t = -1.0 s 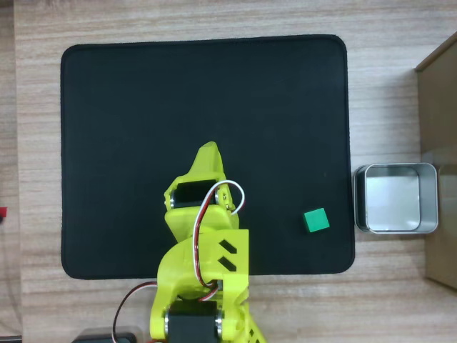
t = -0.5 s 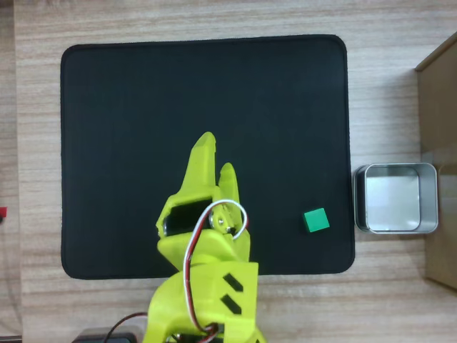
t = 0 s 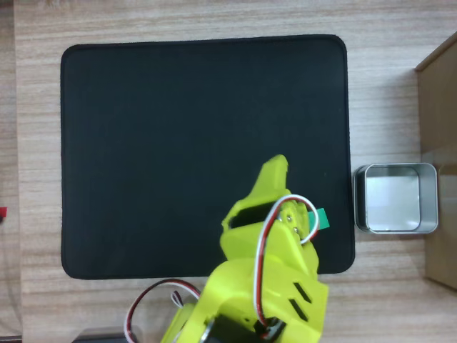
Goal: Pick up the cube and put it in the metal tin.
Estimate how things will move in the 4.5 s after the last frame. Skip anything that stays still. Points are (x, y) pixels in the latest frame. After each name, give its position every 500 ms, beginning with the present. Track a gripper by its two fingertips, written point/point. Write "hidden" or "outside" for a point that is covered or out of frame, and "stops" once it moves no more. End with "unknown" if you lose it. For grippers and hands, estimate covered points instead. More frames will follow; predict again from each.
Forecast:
green cube: (316, 220) hidden hidden hidden (304, 182) hidden hidden hidden hidden (388, 186)
gripper: (302, 202)/(288, 169) (337, 231)/(320, 194) (334, 237)/(318, 206) (326, 227)/(321, 216) (319, 185)/(317, 173) (383, 199)/(385, 187) (409, 203)/(413, 191) (376, 150)/(383, 130) (267, 117)/(267, 117) (216, 113)/(216, 113)

